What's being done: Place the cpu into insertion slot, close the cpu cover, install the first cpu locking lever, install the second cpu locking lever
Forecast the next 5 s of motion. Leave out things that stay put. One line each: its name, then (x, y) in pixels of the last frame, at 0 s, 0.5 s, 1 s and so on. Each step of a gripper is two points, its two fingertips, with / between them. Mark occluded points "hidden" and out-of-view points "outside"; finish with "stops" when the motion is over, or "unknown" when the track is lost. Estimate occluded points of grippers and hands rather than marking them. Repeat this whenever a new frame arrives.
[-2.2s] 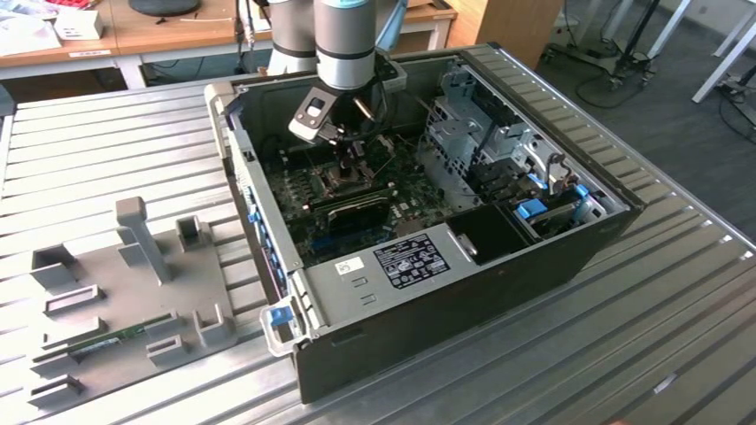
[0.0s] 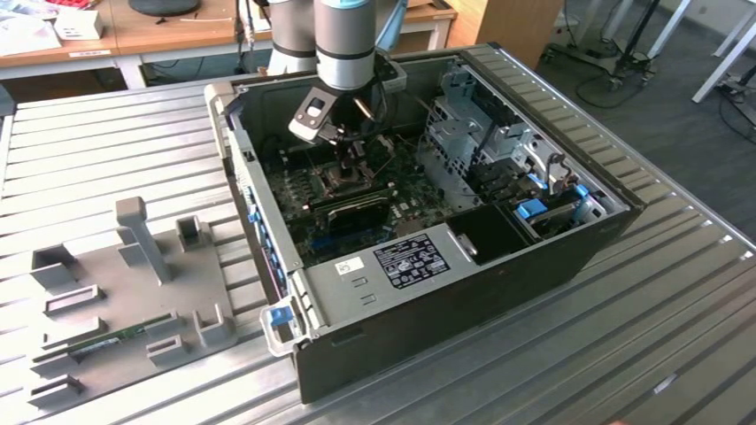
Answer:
gripper: (348, 173)/(348, 173) (348, 170)/(348, 170) (348, 166)/(348, 166) (348, 161)/(348, 161) (348, 157)/(348, 157) (348, 156)/(348, 156) (348, 156)/(348, 156) (348, 155)/(348, 155) (348, 153)/(348, 153) stops

